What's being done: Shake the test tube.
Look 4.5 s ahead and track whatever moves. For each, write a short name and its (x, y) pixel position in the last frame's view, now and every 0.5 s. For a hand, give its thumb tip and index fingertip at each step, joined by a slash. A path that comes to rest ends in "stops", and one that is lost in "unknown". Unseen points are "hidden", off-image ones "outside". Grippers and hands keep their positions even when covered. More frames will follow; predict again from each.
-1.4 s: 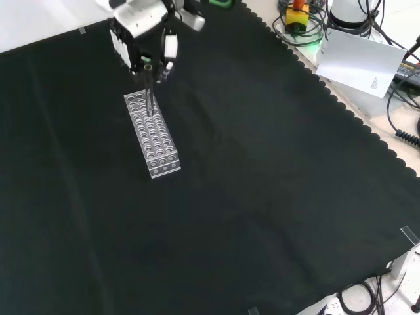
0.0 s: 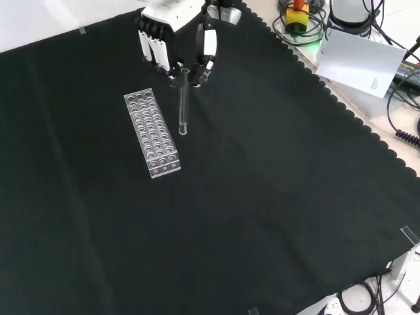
clear test tube: (184, 102) (153, 70) (127, 31) (117, 10) (130, 37) (153, 74) (163, 86) (145, 66) (125, 26) (127, 24)
black and white robot hand: (193, 82)/(182, 73) (162, 54)/(151, 44) (143, 37)/(133, 26) outside (137, 24)/(127, 14) (159, 58)/(149, 47) (171, 67)/(160, 57) (152, 53)/(142, 43) (130, 14)/(120, 6) (132, 12)/(122, 3)

